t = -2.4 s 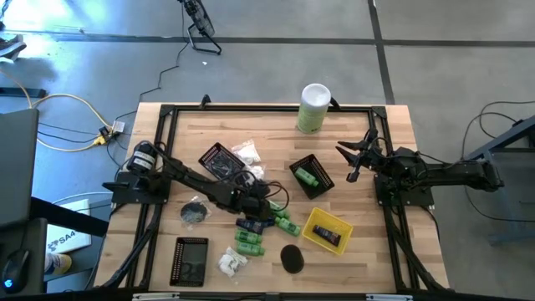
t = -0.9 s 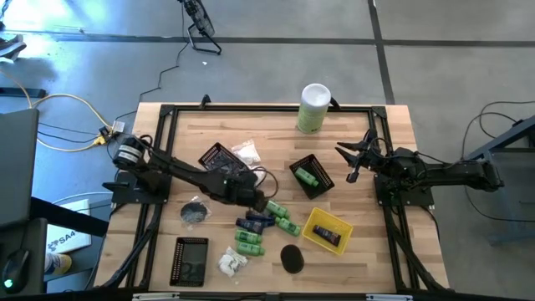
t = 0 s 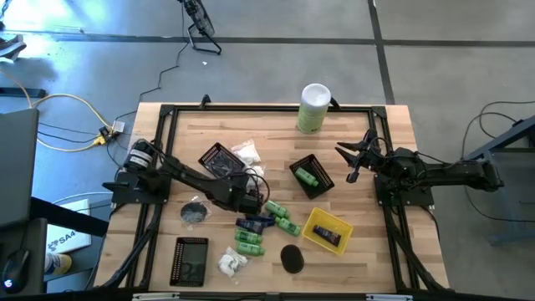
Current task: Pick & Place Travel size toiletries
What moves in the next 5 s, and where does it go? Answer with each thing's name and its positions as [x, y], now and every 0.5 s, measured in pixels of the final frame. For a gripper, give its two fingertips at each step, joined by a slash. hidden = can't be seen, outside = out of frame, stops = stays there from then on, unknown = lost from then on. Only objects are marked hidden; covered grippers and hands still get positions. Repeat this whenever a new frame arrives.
white cotton balls in plastic bag: [254, 177] [254, 177] [254, 177] [254, 177] [254, 177] [254, 177] [257, 177] [259, 177] [261, 179] [263, 183] [263, 184]
robot's left gripper: [238, 187]/[251, 192] [239, 186]/[252, 191] [240, 184]/[253, 189] [240, 185]/[253, 189] [241, 185]/[253, 189] [244, 186]/[249, 188] [246, 189]/[247, 189] [257, 188]/[257, 188] [260, 190]/[260, 190] [268, 186]/[268, 186] [268, 178]/[268, 178]
robot's right gripper: [335, 147]/[337, 143] [335, 147]/[337, 144] [335, 147]/[337, 144] [335, 147]/[337, 144] [335, 147]/[337, 144] [335, 147]/[337, 144] [335, 147]/[337, 144] [335, 147]/[337, 144] [335, 147]/[337, 144] [333, 154]/[334, 151] [326, 164]/[327, 160]

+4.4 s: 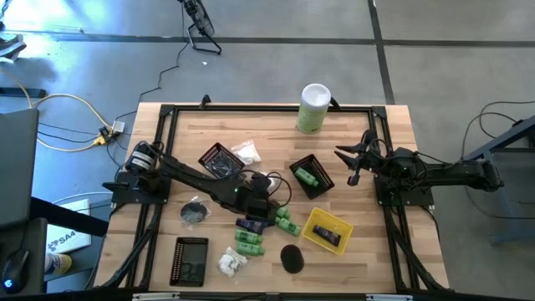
robot's left gripper: [266, 187]/[266, 187] [268, 180]/[268, 180] [271, 171]/[271, 171] [275, 167]/[275, 167] [267, 184]/[267, 184] [265, 191]/[267, 194] [262, 192]/[270, 201] [252, 199]/[263, 205] [256, 204]/[267, 207] [250, 205]/[261, 208] [253, 202]/[263, 203]
robot's right gripper: [334, 151]/[335, 147] [329, 163]/[329, 159] [321, 165]/[322, 160] [315, 169]/[316, 158] stops

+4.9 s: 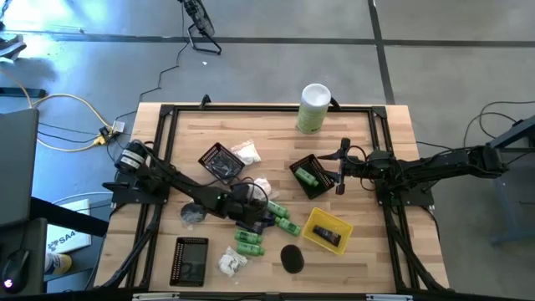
white cotton balls in plastic bag: [261, 189] [260, 188] [261, 187] [263, 185] [265, 181] [262, 186] [249, 200] [218, 229] [197, 251] [186, 263] [187, 263]
robot's left gripper: [252, 203]/[263, 205] [252, 197]/[261, 198] [256, 196]/[257, 197] [259, 195]/[259, 195] [258, 188]/[258, 188] [253, 190]/[253, 190] [240, 205]/[240, 206] [207, 234]/[207, 234] [177, 259]/[177, 259] [180, 260]/[180, 260] [184, 262]/[184, 262]
robot's right gripper: [315, 168]/[316, 158] [315, 168]/[316, 158] [315, 168]/[316, 158] [315, 168]/[316, 158] [315, 168]/[316, 158] [316, 160]/[318, 151] [315, 168]/[316, 159] [316, 181]/[315, 172] stops

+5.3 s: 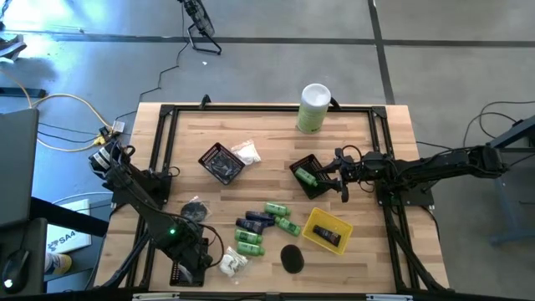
robot's left gripper: [183, 261]/[184, 262] [184, 253]/[189, 256] [227, 208]/[227, 208] [262, 198]/[262, 198] [256, 176]/[256, 176] [247, 165]/[247, 165] [238, 160]/[238, 160] [235, 163]/[235, 163] [236, 163]/[236, 163] [235, 164]/[235, 164] [237, 153]/[237, 153]
robot's right gripper: [316, 181]/[315, 172] [316, 181]/[315, 172] [315, 172]/[315, 163] [316, 163]/[317, 154] [319, 150]/[322, 143] [321, 145]/[325, 138] [321, 144]/[325, 138] [321, 144]/[325, 139] [321, 144]/[325, 139] [321, 145]/[325, 139] [323, 141]/[328, 133]

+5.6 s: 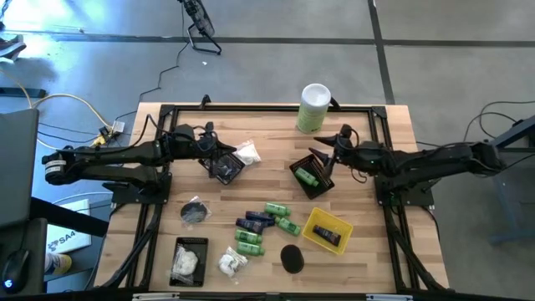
robot's right gripper: [308, 148]/[313, 139] [293, 156]/[296, 147] [284, 164]/[287, 154] [279, 185]/[281, 175] [280, 199]/[281, 190] [276, 208]/[276, 199] [274, 214]/[275, 204] [275, 212]/[277, 203] stops

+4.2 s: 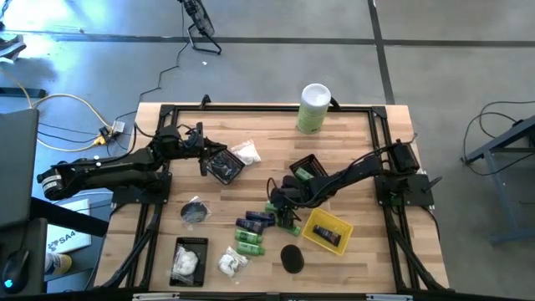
small green bottle: [278, 208] [278, 208] [278, 207] [278, 207] [278, 207] [279, 200] [295, 180] [302, 178] [307, 177] stops
robot's right gripper: [275, 212]/[276, 200] [276, 211]/[278, 200] [278, 212]/[280, 200] [278, 211]/[280, 200] [278, 210]/[279, 202] [277, 203]/[279, 195] [296, 183]/[300, 176] [309, 175]/[314, 168] [313, 175]/[319, 170] [310, 178]/[318, 171] [300, 176]/[304, 170]

